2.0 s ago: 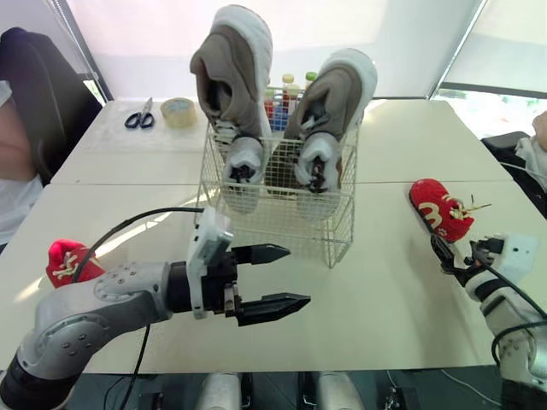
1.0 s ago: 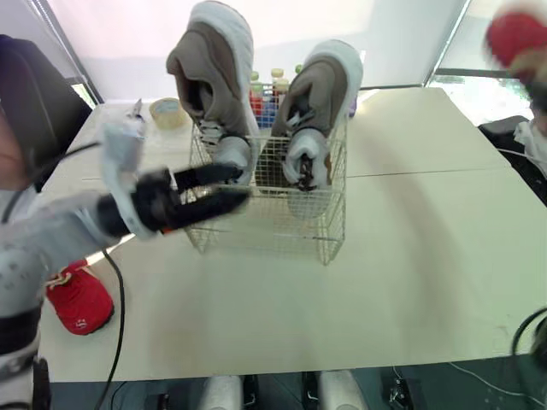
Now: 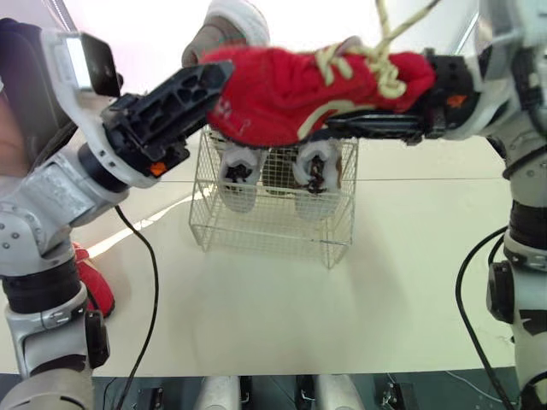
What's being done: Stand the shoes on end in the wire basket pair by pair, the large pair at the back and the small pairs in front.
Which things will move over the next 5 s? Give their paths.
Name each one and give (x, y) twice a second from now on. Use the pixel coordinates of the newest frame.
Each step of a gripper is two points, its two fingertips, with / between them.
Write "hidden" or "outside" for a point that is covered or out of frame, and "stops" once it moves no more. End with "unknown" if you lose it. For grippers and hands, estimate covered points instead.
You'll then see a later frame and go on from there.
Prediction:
small red shoe: (313, 94) (296, 87) (266, 49) (280, 47) (334, 69) (337, 110) (327, 156) (317, 202) (319, 211) stops
small red shoe: (78, 283) (78, 283) (73, 286) (69, 289) (69, 289) (69, 289) (69, 289) (69, 289) (66, 290) (63, 293) (68, 290)
left gripper: (232, 65)/(226, 80) (244, 88)/(231, 93) (225, 47)/(219, 62) (230, 76)/(225, 86) (250, 162)/(242, 155) (247, 195)/(238, 182) (238, 214)/(229, 199) (229, 234)/(220, 215) (186, 196)/(169, 178) outside (7, 286)/(0, 269)
right gripper: (321, 125)/(333, 102) (329, 129)/(346, 79) (323, 68)/(346, 24) (330, 43)/(350, 16) (358, 64)/(369, 43) (357, 105)/(365, 80) (350, 151)/(355, 120) (342, 197)/(345, 159) (355, 161)/(336, 99) (349, 269)/(297, 199) (350, 312)/(289, 244)

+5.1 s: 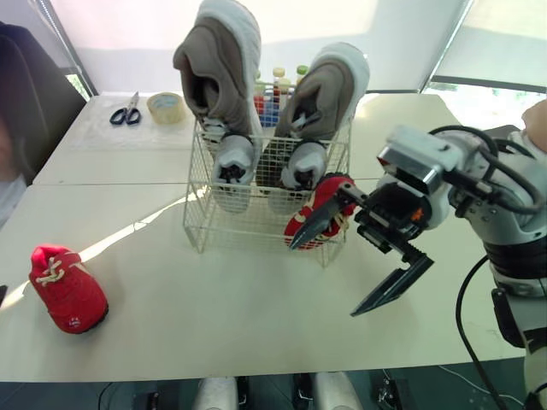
small red shoe: (69, 289) (63, 291) (53, 172) (130, 108) (218, 141) (226, 169) (234, 171) (235, 173) (233, 182) (232, 195) (226, 198)
left gripper: (7, 286)/(0, 269) (50, 277)/(26, 272) (41, 157)/(15, 155) (118, 87)/(91, 92) (207, 118)/(184, 123) (218, 150)/(199, 150) (227, 154)/(209, 152) (229, 158)/(212, 155) (226, 172)/(206, 165) (226, 197)/(194, 176) (191, 228)/(163, 214)
right gripper: (350, 315)/(290, 248) (356, 292)/(301, 227) (346, 271)/(302, 210) (347, 254)/(315, 197) (358, 245)/(335, 199) (358, 239)/(341, 202) (349, 235)/(334, 200) (343, 231)/(330, 199) (342, 229)/(330, 198) (344, 231)/(331, 197) (351, 245)/(336, 211)

